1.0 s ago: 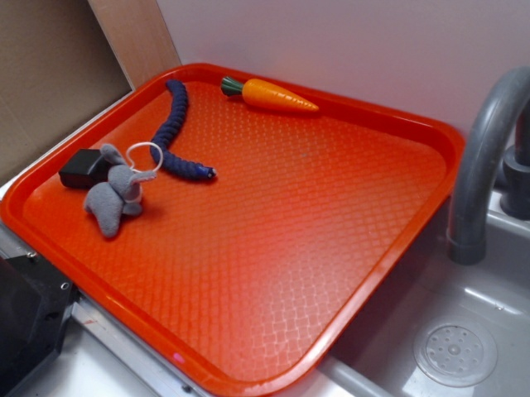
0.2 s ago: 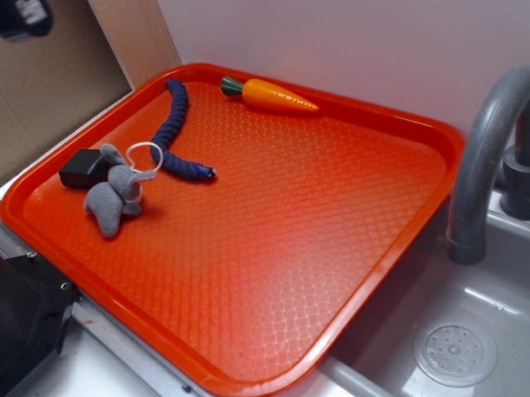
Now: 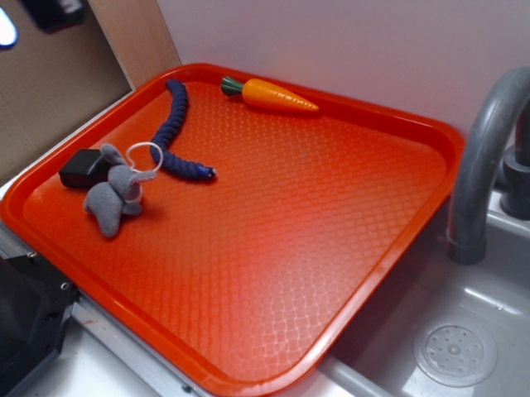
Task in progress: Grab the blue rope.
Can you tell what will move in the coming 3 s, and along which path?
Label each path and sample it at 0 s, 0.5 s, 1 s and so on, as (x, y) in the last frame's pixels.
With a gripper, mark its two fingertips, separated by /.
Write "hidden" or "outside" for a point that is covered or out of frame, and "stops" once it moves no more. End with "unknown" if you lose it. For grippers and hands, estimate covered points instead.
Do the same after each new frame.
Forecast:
blue rope: (171, 136) (171, 136) (171, 136) (175, 136) (183, 136) (179, 146) (166, 165)
robot's right gripper: (8, 39)/(66, 20) (81, 44)/(138, 27) (129, 78)/(180, 61) (161, 127)/(210, 119) (175, 129)/(217, 126) (187, 131)/(210, 130) (161, 131)/(185, 130)

